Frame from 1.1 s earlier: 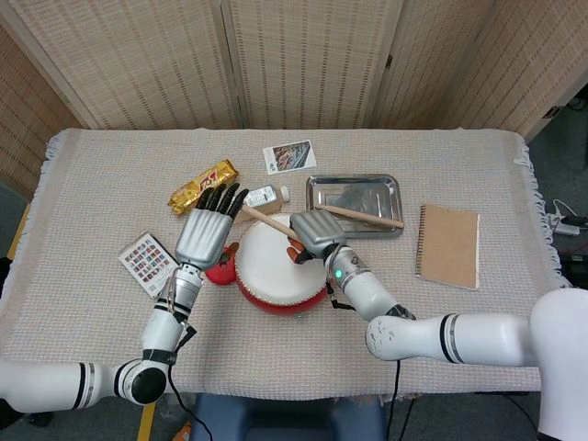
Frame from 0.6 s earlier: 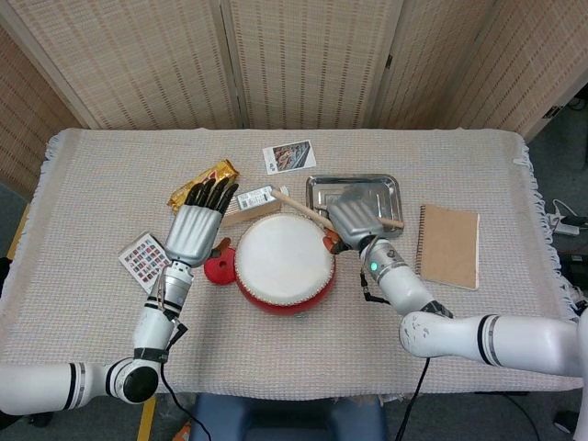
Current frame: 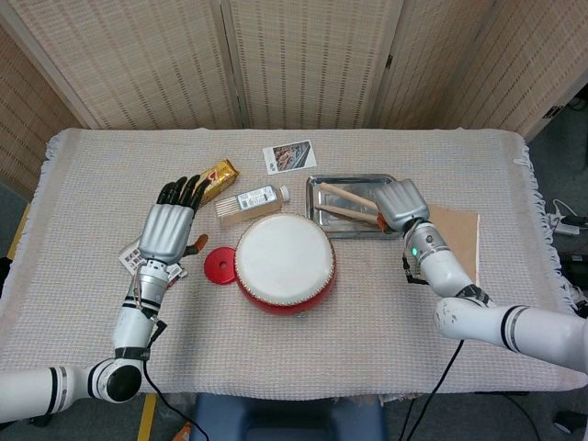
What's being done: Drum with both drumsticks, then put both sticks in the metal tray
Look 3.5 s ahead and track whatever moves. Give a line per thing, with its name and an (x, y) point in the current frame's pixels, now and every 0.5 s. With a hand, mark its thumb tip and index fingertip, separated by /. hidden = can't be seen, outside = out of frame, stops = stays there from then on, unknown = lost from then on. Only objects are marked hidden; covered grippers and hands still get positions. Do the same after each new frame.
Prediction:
wooden drumstick: (363, 201) (368, 202) (362, 215) (362, 211) (365, 227) stops
left robot hand: (205, 237)/(209, 180) (191, 238)/(192, 182) (180, 237)/(179, 182) (181, 237)/(181, 182) (180, 236)/(180, 181) (164, 234)/(162, 180) (117, 253)/(103, 198) (93, 293)/(77, 241)
right robot hand: (379, 219)/(381, 209) (381, 213)/(377, 202) (367, 219)/(364, 208) (372, 216)/(369, 206) (390, 216)/(383, 200) (403, 220)/(393, 191) (456, 254)/(448, 197) (485, 293)/(489, 236)

